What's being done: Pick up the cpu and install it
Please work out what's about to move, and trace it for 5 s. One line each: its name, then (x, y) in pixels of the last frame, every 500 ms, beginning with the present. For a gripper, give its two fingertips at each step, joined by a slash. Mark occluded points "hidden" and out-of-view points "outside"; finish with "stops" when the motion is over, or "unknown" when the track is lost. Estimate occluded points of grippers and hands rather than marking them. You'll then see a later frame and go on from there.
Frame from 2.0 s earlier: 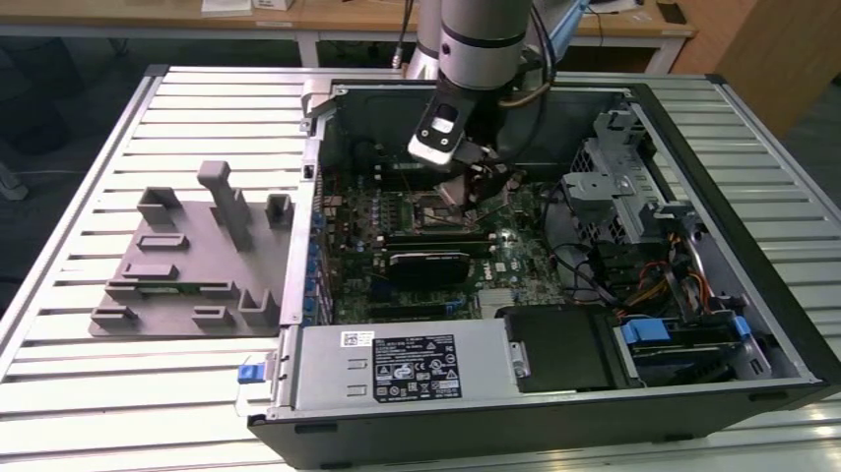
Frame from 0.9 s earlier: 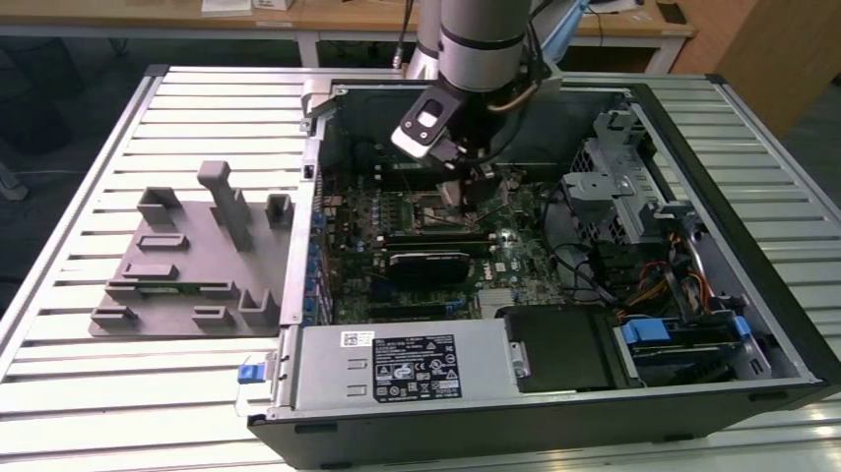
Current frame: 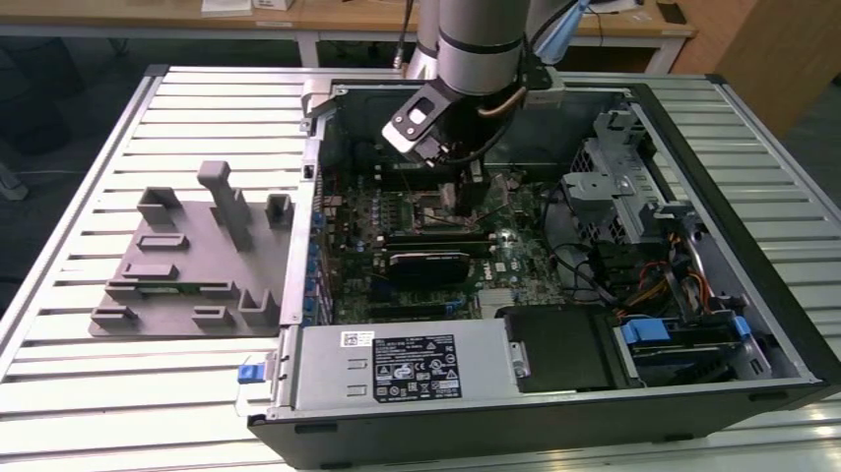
silver CPU chip: (455, 195) (455, 198) (455, 199) (455, 199) (453, 198) (448, 198) (444, 199) (442, 201) stops
gripper: (460, 219)/(455, 193) (459, 222)/(454, 196) (458, 225)/(454, 200) (459, 223)/(454, 199) (456, 218)/(452, 193) (450, 219)/(446, 194) (448, 217)/(445, 193) (445, 221)/(442, 196) stops

